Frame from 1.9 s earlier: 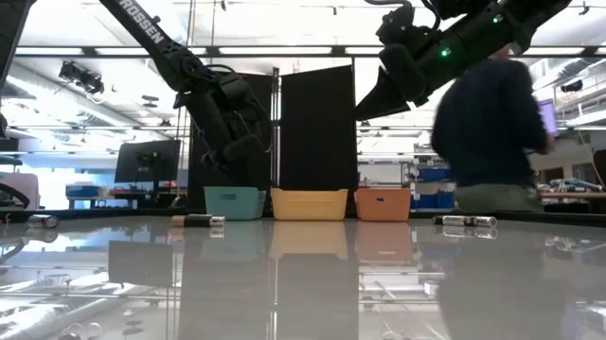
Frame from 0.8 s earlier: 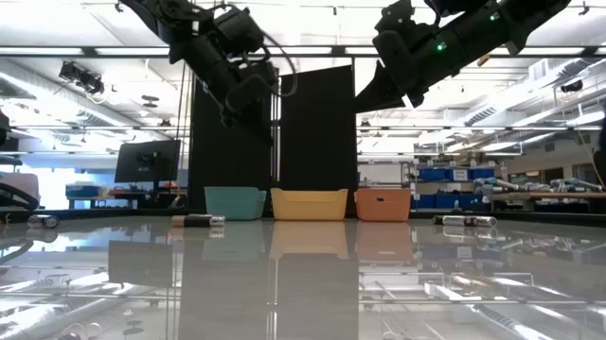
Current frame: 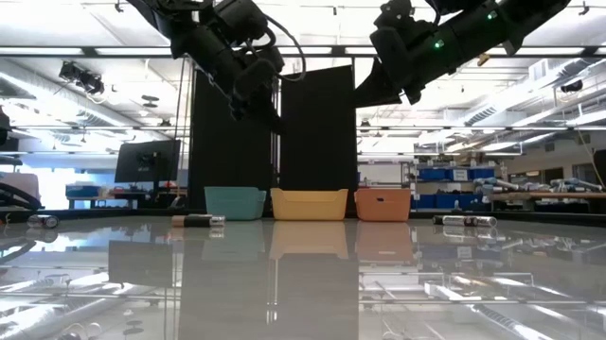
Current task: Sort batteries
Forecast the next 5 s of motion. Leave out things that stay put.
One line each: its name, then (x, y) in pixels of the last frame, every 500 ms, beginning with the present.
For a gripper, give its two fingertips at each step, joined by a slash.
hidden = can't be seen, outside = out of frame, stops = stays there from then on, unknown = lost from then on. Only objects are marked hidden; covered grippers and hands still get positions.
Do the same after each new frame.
robot's left gripper: (284, 133)/(284, 133) (283, 133)/(284, 133) (283, 133)/(284, 133) (283, 133)/(283, 133) (293, 138)/(293, 138) (298, 135)/(298, 135) (298, 135)/(298, 135) (298, 135)/(298, 135) (246, 154)/(246, 154) (213, 152)/(213, 151) (195, 165)/(195, 165)
robot's right gripper: (347, 104)/(348, 105) (347, 104)/(348, 105) (347, 104)/(348, 105) (347, 105)/(348, 105) (346, 103)/(347, 104) (346, 102)/(347, 103) (346, 102)/(347, 103) (346, 102)/(347, 103) (346, 102)/(347, 103) (339, 85)/(340, 86) (346, 115)/(346, 115)

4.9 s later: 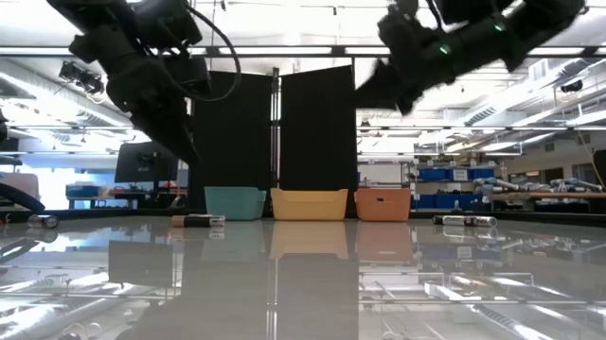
silver and black battery: (481, 221) (483, 221) (491, 221) (502, 221) (512, 221) (523, 220) (533, 220) (545, 220) (557, 220) (565, 220) (568, 220)
robot's left gripper: (197, 165)/(197, 165) (183, 178)/(181, 177) (180, 175)/(175, 171) (175, 181)/(168, 176) (178, 184)/(167, 179) (178, 184)/(168, 179) (180, 198)/(171, 196) (164, 207)/(152, 207) (95, 185)/(72, 182) (65, 193)/(36, 190) (62, 212)/(36, 213)
robot's right gripper: (342, 108)/(343, 108) (350, 139)/(350, 140) (356, 123)/(356, 123) (367, 123)/(367, 125) stops

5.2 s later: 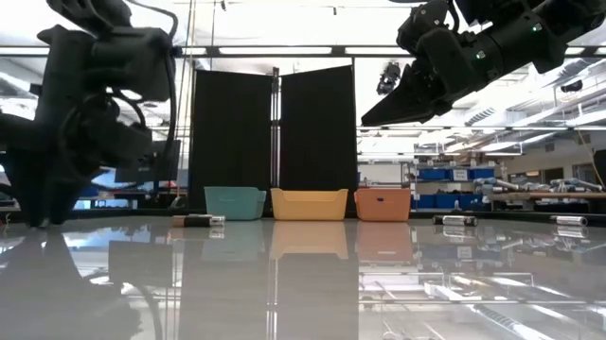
silver and black battery: (43, 221) (43, 222) (51, 221) (71, 220) (135, 196) (232, 150) hidden hidden hidden hidden hidden
robot's left gripper: (56, 223)/(33, 225) (68, 214)/(46, 217) (65, 211)/(40, 213) (64, 230)/(46, 232) (136, 194)/(131, 194) (245, 150)/(245, 150) (244, 197)/(245, 197) (240, 205)/(243, 206) (271, 163)/(272, 163) (272, 118)/(272, 118) (216, 100)/(216, 100)
robot's right gripper: (366, 122)/(366, 123) (366, 122)/(366, 123) (366, 122)/(366, 123) (366, 123)/(366, 123) (367, 124)/(367, 125) (371, 131)/(371, 131) (371, 131)/(371, 131) (371, 132)/(371, 132) (370, 132)/(370, 132) (345, 160)/(345, 160) (339, 146)/(339, 146)

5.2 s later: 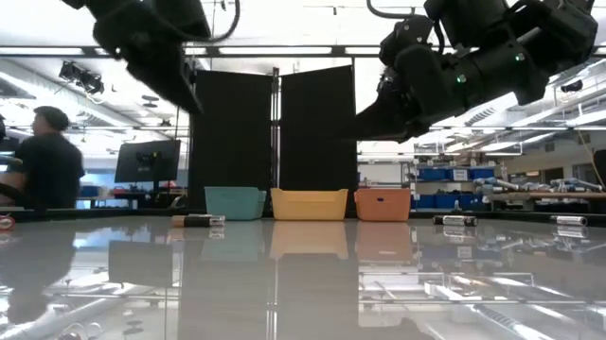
copper and black battery: (191, 221) (191, 221) (191, 221) (193, 221) (201, 221) (221, 223) (241, 224) (264, 225) (302, 226) (335, 227) (339, 228)
robot's left gripper: (200, 118)/(199, 118) (194, 182)/(194, 182) (174, 200)/(170, 200) (176, 216)/(171, 218) (185, 214)/(182, 217) (186, 227)/(183, 228) (201, 221)/(200, 218) (218, 208)/(217, 203) (231, 192)/(231, 191) stops
robot's right gripper: (339, 136)/(339, 136) (344, 147)/(344, 147) (345, 149)/(345, 149) (357, 129)/(358, 129) (357, 132)/(357, 132) (357, 132)/(357, 132) (357, 132)/(357, 132) (358, 130)/(358, 131) (336, 133)/(334, 135) (346, 211)/(331, 205) (353, 231)/(346, 229)

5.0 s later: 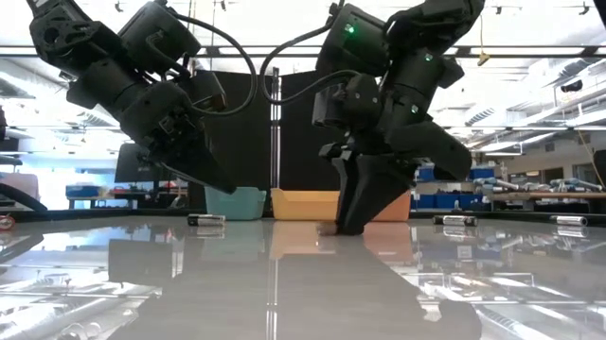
robot's left gripper: (234, 190)/(233, 189) (238, 186)/(238, 186) (246, 176)/(246, 176) (245, 178)/(245, 178) (245, 180)/(245, 180) (202, 179)/(201, 179) (141, 161)/(140, 161) (140, 158)/(139, 157) (145, 158)/(143, 157) (153, 156)/(153, 155) (164, 154)/(163, 154)
robot's right gripper: (353, 231)/(346, 229) (339, 178)/(336, 176) (308, 166)/(308, 165) (315, 206)/(315, 205) (321, 170)/(322, 169) (347, 171)/(347, 171) (407, 163)/(407, 163) (536, 186)/(536, 187) outside outside outside

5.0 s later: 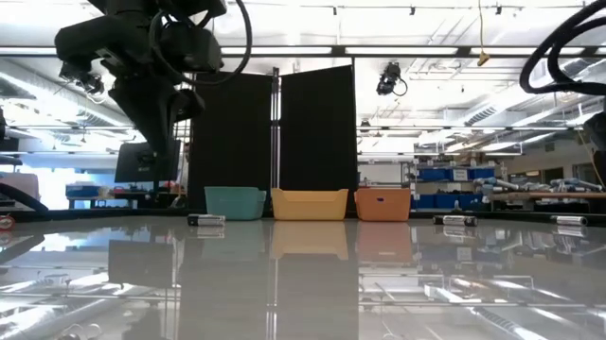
orange-tipped battery: hidden (546, 150) (439, 173) (374, 187) hidden hidden hidden hidden hidden hidden hidden
robot's left gripper: (164, 154)/(163, 154) (166, 185)/(165, 185) (167, 184)/(167, 183) (166, 183)/(165, 183) (168, 183)/(167, 182) (169, 177)/(168, 177) (136, 165)/(135, 165) (53, 162)/(51, 162) outside outside outside
robot's right gripper: outside (571, 160)/(566, 162) (385, 157)/(387, 158) (382, 206)/(384, 206) (387, 210)/(394, 209) (394, 176)/(394, 176) (408, 174)/(408, 174) (410, 158)/(410, 158) (410, 157)/(410, 157) (409, 155)/(409, 155) (410, 151)/(410, 151)

